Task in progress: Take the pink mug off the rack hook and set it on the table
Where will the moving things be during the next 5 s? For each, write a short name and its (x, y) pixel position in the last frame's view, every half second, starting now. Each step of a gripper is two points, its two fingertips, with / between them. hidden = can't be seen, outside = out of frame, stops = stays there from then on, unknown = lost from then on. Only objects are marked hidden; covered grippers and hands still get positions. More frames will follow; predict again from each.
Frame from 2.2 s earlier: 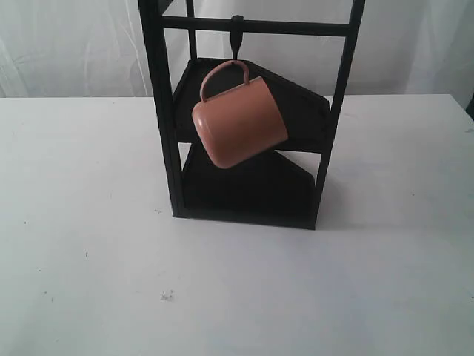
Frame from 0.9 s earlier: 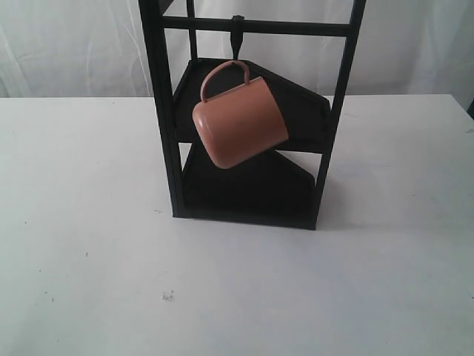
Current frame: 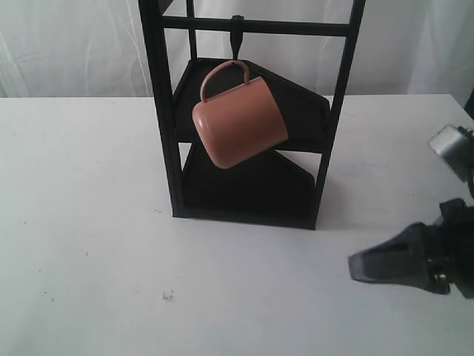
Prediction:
pink mug: (238, 119) (238, 119) (238, 119) (238, 119) (238, 119) (238, 119) (238, 119) (234, 120) (227, 120) stops
robot's right gripper: (360, 279)/(360, 279) (314, 181)/(314, 181) (282, 190)/(282, 190) (261, 206)/(277, 168) (264, 120)/(308, 68) (248, 132)/(287, 87) (246, 146)/(283, 104) (226, 158)/(261, 124) (217, 170)/(251, 140) (228, 159)/(240, 148) (235, 156)/(241, 150)

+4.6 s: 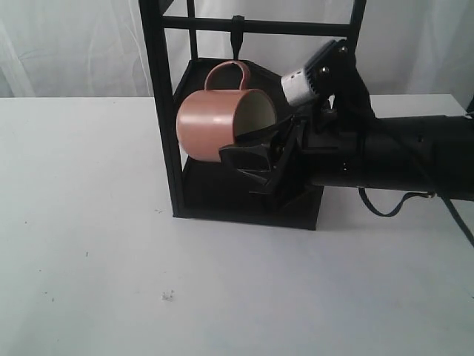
pink mug: (226, 121) (223, 119) (223, 118) (224, 117) (225, 115) (194, 122) (177, 140) (237, 200) (253, 249) (236, 222) (232, 232)
robot's right gripper: (221, 160)/(232, 150) (235, 155)/(240, 151) (229, 154)/(233, 150) (233, 145)/(235, 143) (232, 143)/(234, 141) (221, 128)/(223, 126) (180, 192)/(181, 188) (268, 214)/(269, 211) (255, 241)/(256, 239) (242, 240)/(243, 238) (242, 247)/(244, 245)

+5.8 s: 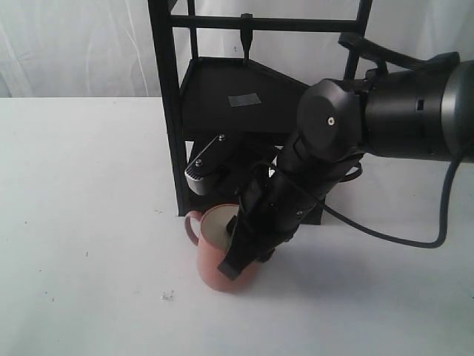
pink mug: (226, 248) (230, 252) stops
robot's right gripper: (234, 258)/(251, 234) (227, 260)/(254, 226) (224, 206)/(241, 189) (295, 190)/(295, 190) (415, 250)/(415, 250) outside outside outside outside outside outside

